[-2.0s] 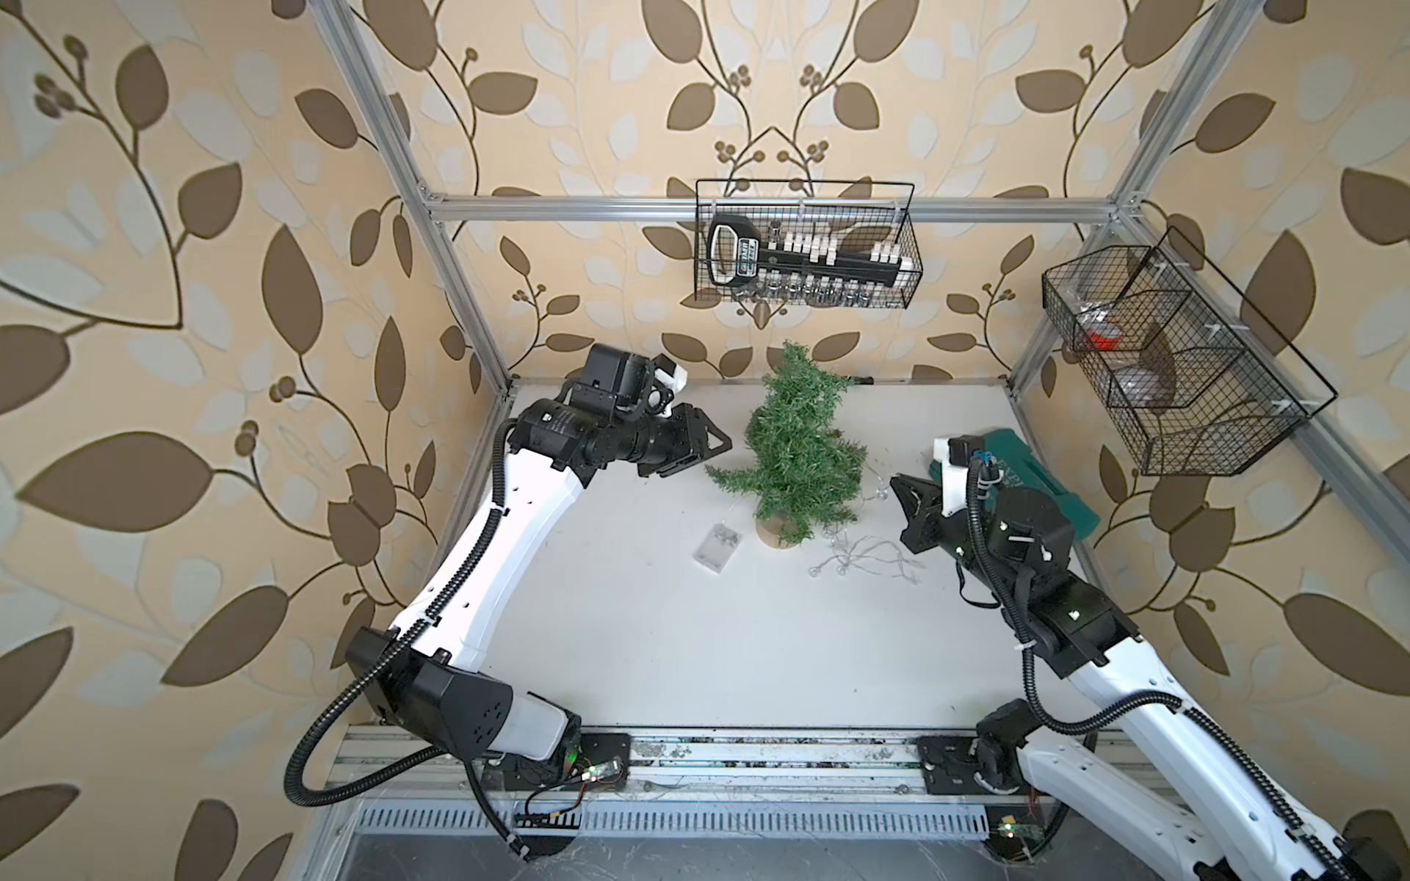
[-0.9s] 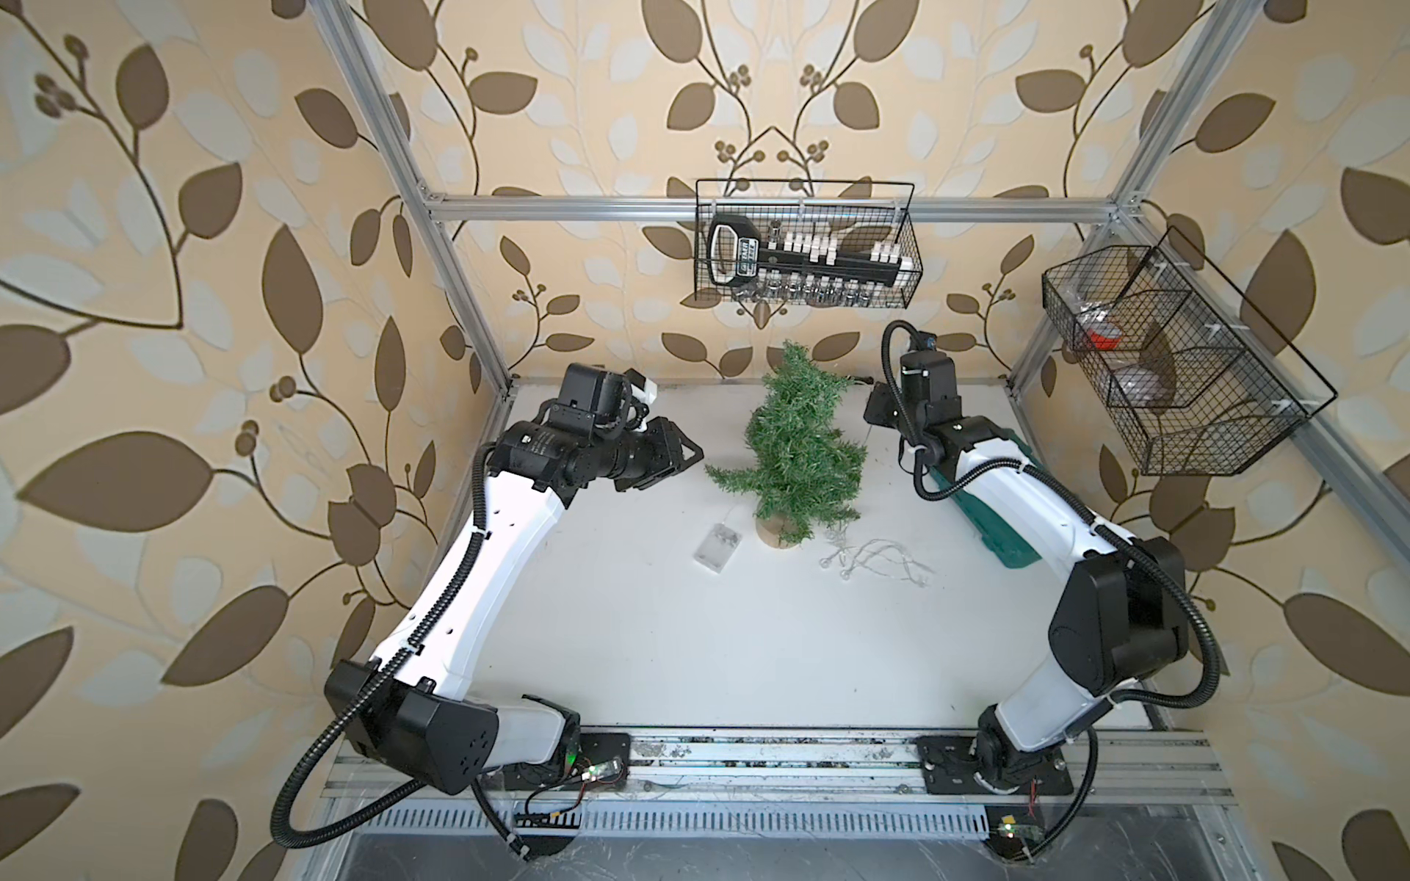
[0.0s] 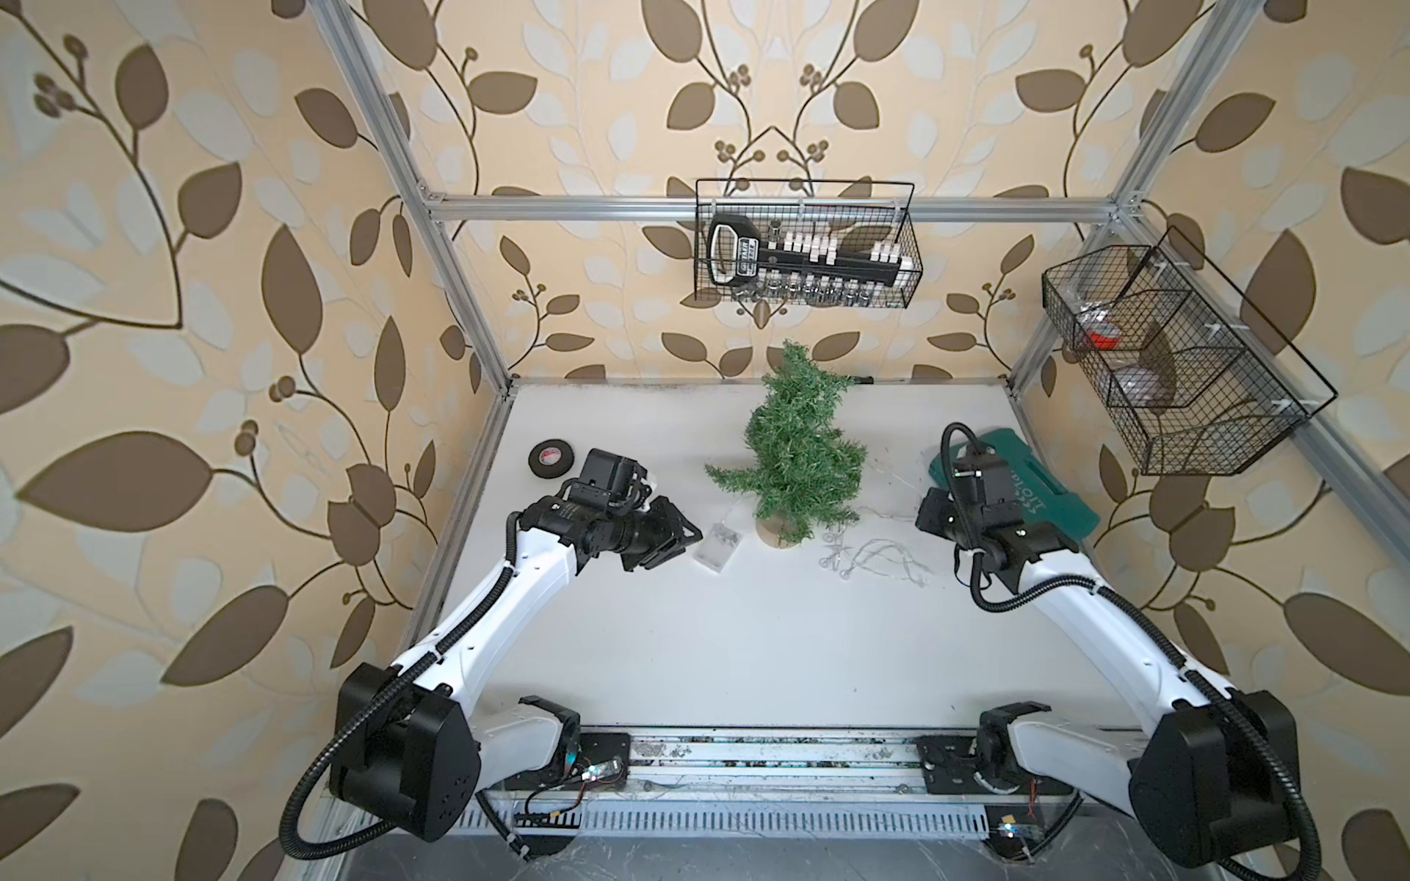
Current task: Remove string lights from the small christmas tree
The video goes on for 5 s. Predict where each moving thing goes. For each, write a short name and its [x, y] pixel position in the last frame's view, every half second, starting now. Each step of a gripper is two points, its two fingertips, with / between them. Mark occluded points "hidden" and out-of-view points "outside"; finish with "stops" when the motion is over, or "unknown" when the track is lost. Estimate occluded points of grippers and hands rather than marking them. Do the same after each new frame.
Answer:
clear string lights: [868, 553] [868, 553] [870, 553] [886, 543] [896, 534] [892, 540] [890, 540] [893, 538] [895, 511] [899, 491] [899, 504]
robot's right gripper: [931, 506]/[934, 508] [854, 542]/[887, 550] [836, 552]/[847, 553] [920, 498]/[921, 499] [906, 501]/[925, 508] [858, 533]/[878, 534] [841, 537]/[852, 537] [866, 516]/[867, 516] [917, 435]/[918, 435] [909, 399]/[911, 400] [862, 467]/[883, 476]

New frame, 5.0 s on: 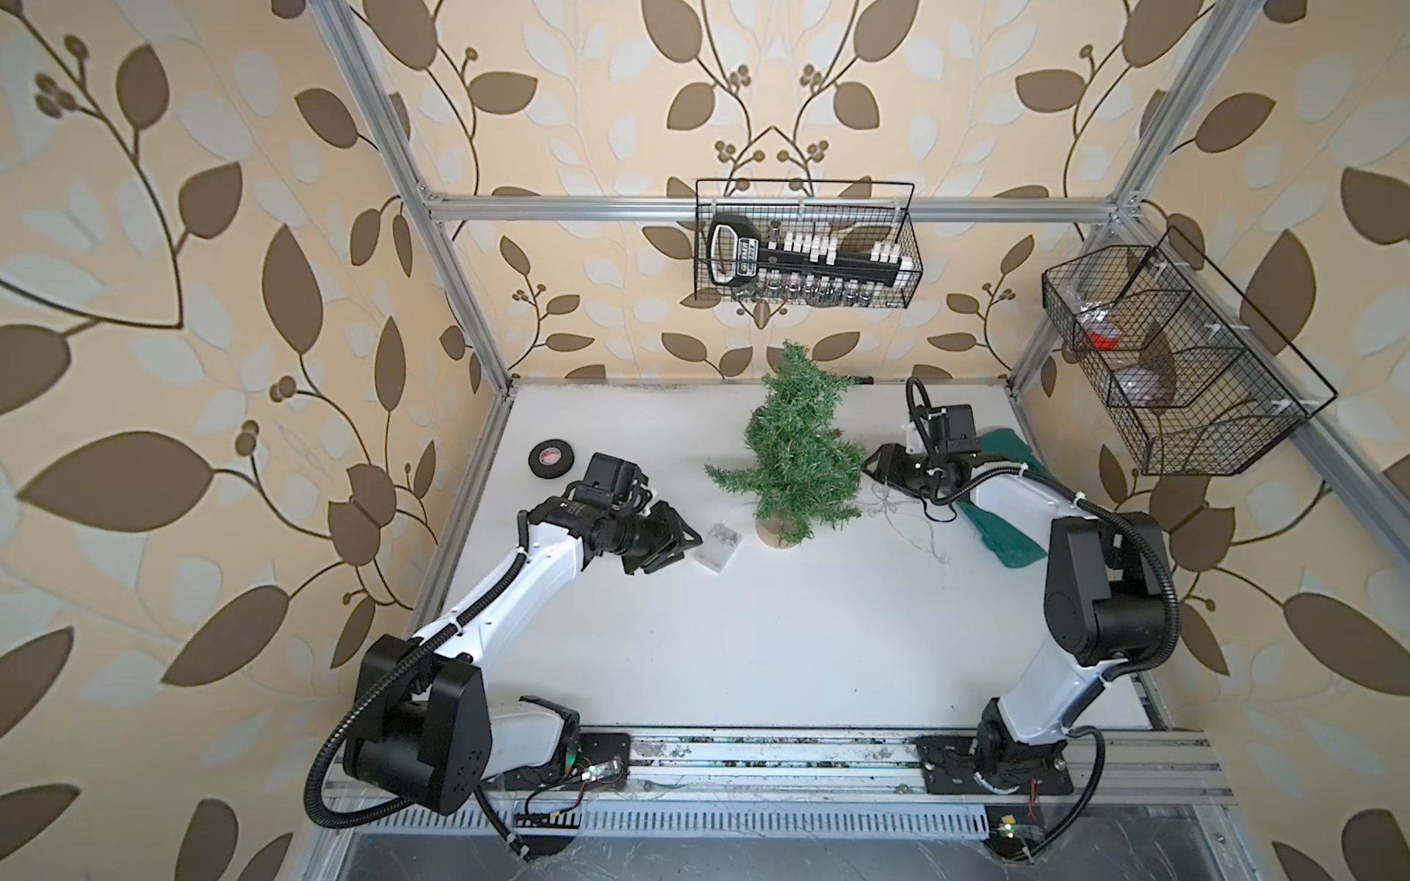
robot's left gripper: [684, 553]/[700, 541] [707, 539]/[728, 524] [700, 549]/[717, 539] [691, 598]/[708, 581] [722, 560]/[732, 545] [751, 497]/[759, 485] [749, 509]/[761, 496] [724, 557]/[738, 544] [714, 554]/[728, 541] [710, 543]/[722, 529] [711, 540]/[724, 526]
robot's right gripper: [862, 467]/[883, 476] [856, 468]/[876, 478] [877, 486]/[898, 499] [882, 489]/[903, 501] [886, 490]/[906, 502] [881, 484]/[900, 496] [821, 464]/[839, 476] [778, 440]/[792, 451] [796, 470]/[798, 472] [850, 465]/[850, 466] [812, 476]/[829, 490]

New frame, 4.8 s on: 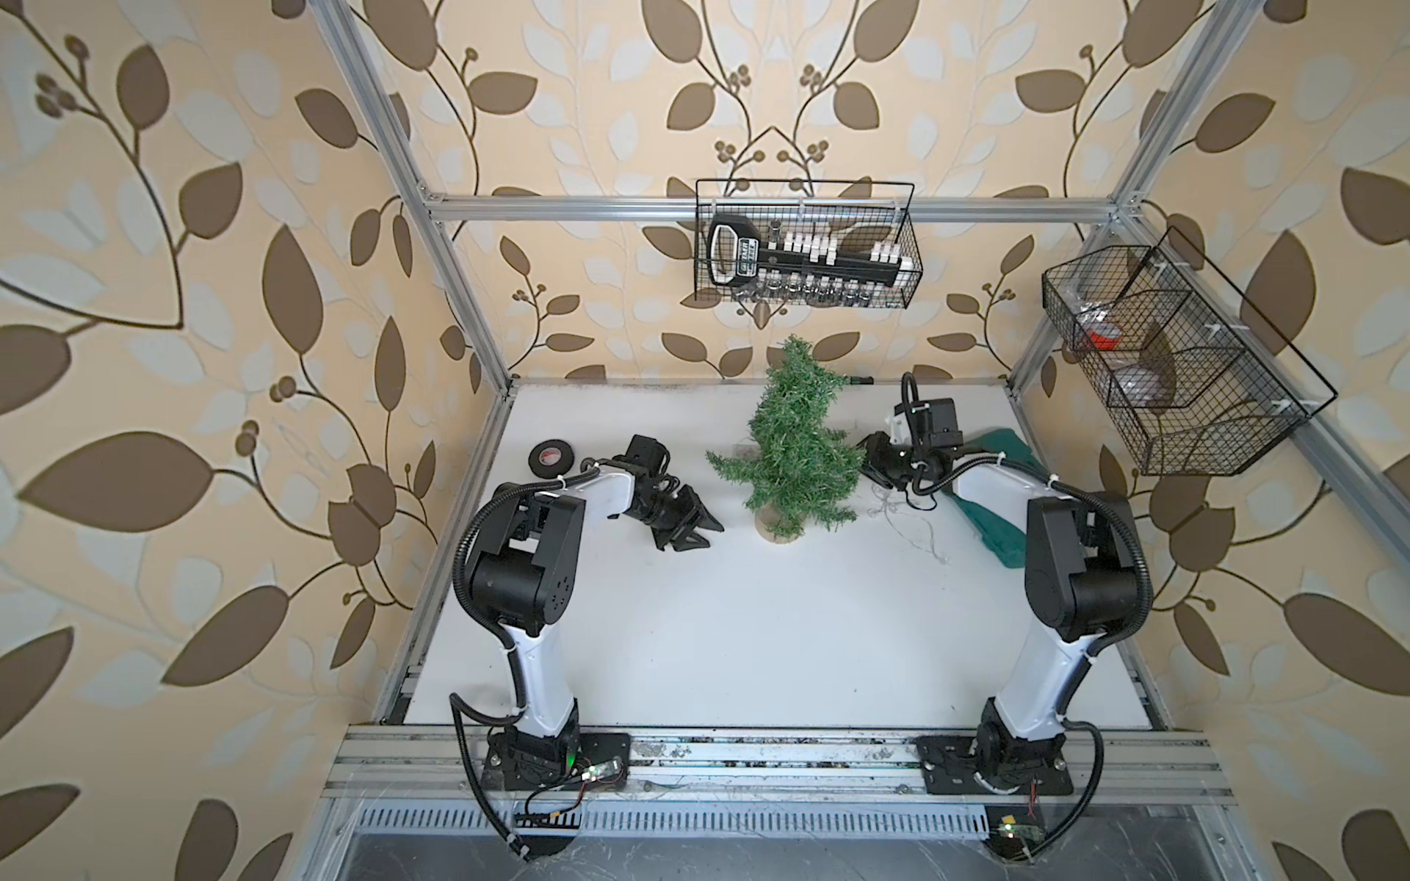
robot's left gripper: [711, 543]/[723, 529] [711, 539]/[724, 525] [713, 532]/[725, 518] [705, 532]/[717, 517] [699, 532]/[711, 517] [697, 534]/[709, 520] [695, 539]/[707, 524] [693, 540]/[706, 525] [688, 541]/[700, 526] [687, 535]/[699, 519] [682, 530]/[696, 514]
robot's right gripper: [843, 456]/[855, 466] [797, 486]/[814, 499] [807, 476]/[808, 477] [839, 446]/[840, 447] [862, 431]/[863, 432] [860, 347]/[861, 347] [869, 353]/[869, 353] [814, 431]/[820, 436] [797, 455]/[804, 461] [875, 493]/[878, 496] [897, 487]/[912, 497]

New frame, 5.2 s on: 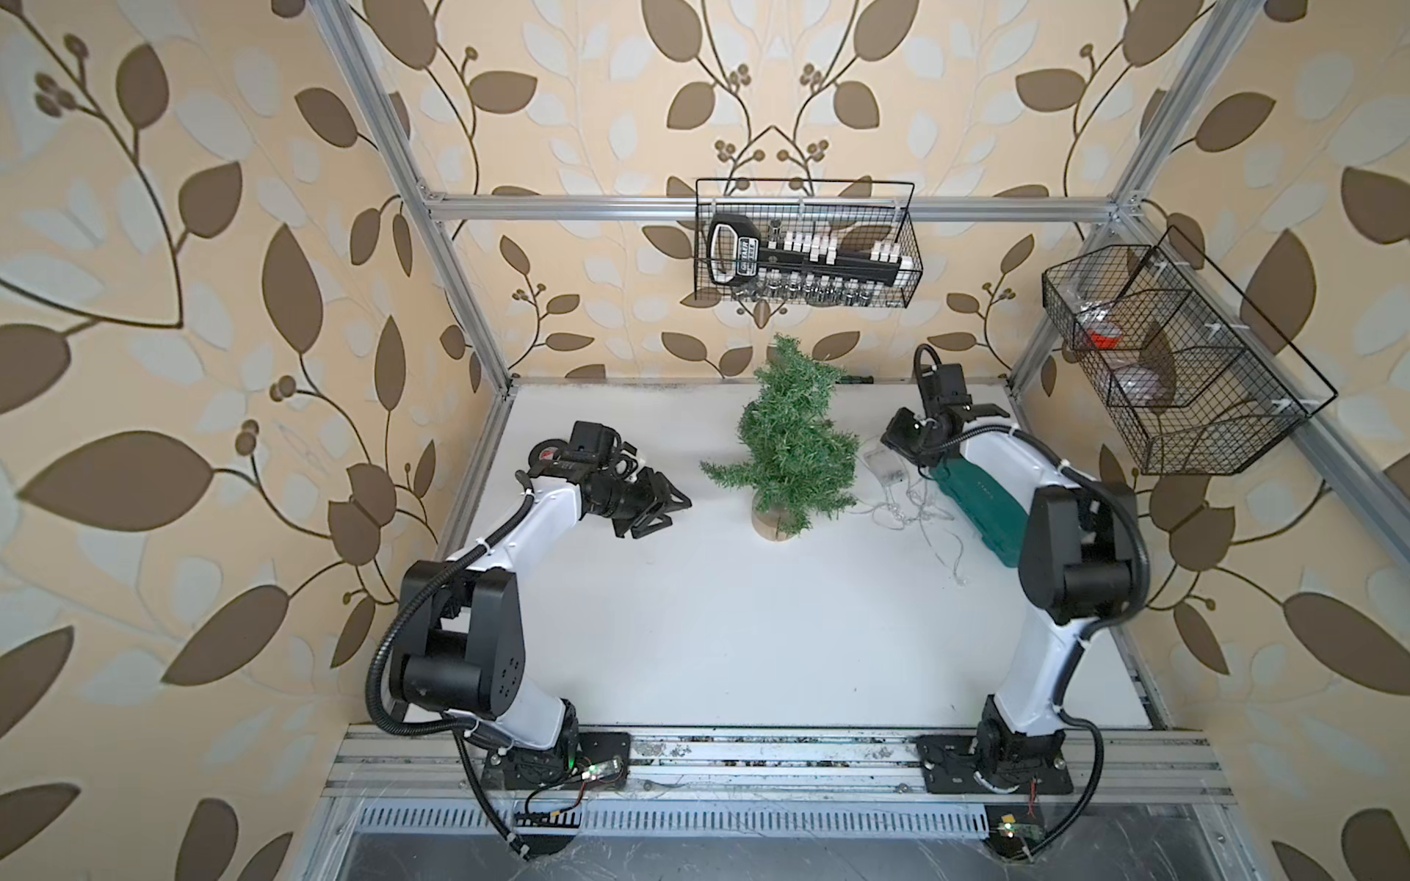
clear string lights: [912, 509] [912, 509] [881, 552] [869, 571] [880, 569] [906, 556] stops
clear battery box: [886, 465] [887, 468] [889, 573] [892, 625] [892, 632] [901, 632] [903, 634] [905, 633] [909, 623] stops
robot's left gripper: [672, 521]/[689, 505] [665, 538]/[681, 524] [666, 528]/[683, 515] [663, 540]/[681, 527] [661, 540]/[679, 527] [660, 538]/[677, 526] [661, 533]/[678, 520] [660, 531]/[679, 516] [649, 539]/[687, 509] [622, 533]/[668, 505] [570, 519]/[625, 517]
robot's right gripper: [884, 439]/[901, 451] [878, 433]/[895, 443] [883, 554]/[901, 563] [867, 571]/[884, 577] [794, 614]/[810, 615] [870, 576]/[885, 583] [892, 548]/[908, 557] [863, 664]/[884, 671] [894, 635]/[926, 655] [895, 515]/[945, 543] [934, 495]/[993, 508]

